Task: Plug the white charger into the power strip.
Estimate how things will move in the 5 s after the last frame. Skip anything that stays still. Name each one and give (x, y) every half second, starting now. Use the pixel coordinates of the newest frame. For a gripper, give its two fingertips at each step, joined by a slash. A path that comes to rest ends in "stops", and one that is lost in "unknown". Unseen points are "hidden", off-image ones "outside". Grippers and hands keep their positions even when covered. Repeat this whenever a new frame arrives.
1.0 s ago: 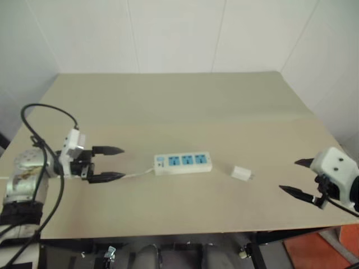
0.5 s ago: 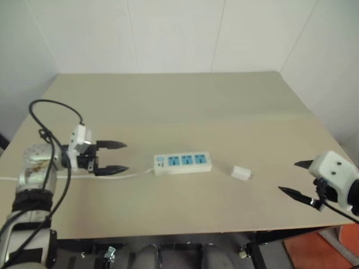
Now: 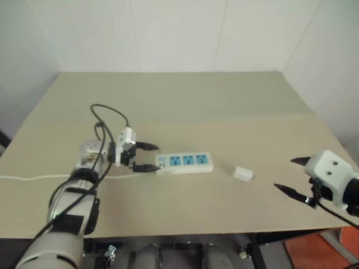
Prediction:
white power strip with blue sockets: (183, 163) (183, 162) (183, 161) (181, 160) (182, 163) (188, 171) (189, 172) (190, 173) (190, 173) (188, 176) (188, 178)
white charger: (242, 174) (242, 174) (242, 174) (242, 174) (242, 174) (242, 174) (242, 174) (242, 174) (246, 175) (228, 141) (187, 141)
left gripper: (159, 148)/(160, 168) (164, 151)/(168, 170) (166, 152)/(172, 173) (165, 152)/(171, 171) (164, 155)/(169, 174) (171, 160)/(173, 181) (172, 160)/(174, 182) (173, 161)/(175, 182) (172, 161)/(175, 182) (172, 164)/(173, 186) (172, 165)/(173, 187)
right gripper: (290, 160)/(274, 184) (290, 161)/(272, 183) (292, 161)/(273, 183) (286, 161)/(268, 184) (283, 161)/(266, 184) (243, 154)/(237, 177) (240, 157)/(234, 177) (238, 162)/(231, 182) (238, 169)/(234, 178) (222, 135)/(217, 144) (182, 131)/(178, 138)

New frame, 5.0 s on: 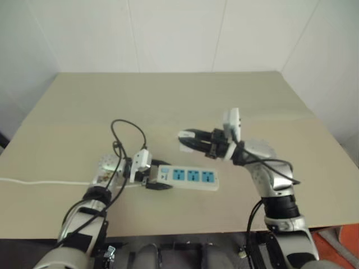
white charger: (187, 141) (176, 159) (178, 163) (179, 164) (179, 166) (179, 168) stops
left gripper: (172, 165)/(173, 187) (170, 166)/(173, 188) (171, 166)/(173, 188) (171, 166)/(173, 188) (171, 167)/(173, 188) (170, 167)/(173, 188) (169, 168)/(172, 189) (168, 169)/(171, 190) (168, 169)/(171, 191) (160, 164)/(161, 188) (123, 143)/(122, 167)
right gripper: (182, 131)/(178, 138) (171, 150)/(167, 157) (174, 154)/(171, 162) (174, 155)/(171, 163) (174, 158)/(171, 165) (174, 160)/(171, 168) (172, 161)/(170, 170) (171, 162)/(169, 170) (174, 157)/(169, 179) (186, 155)/(181, 178) (230, 152)/(225, 176)

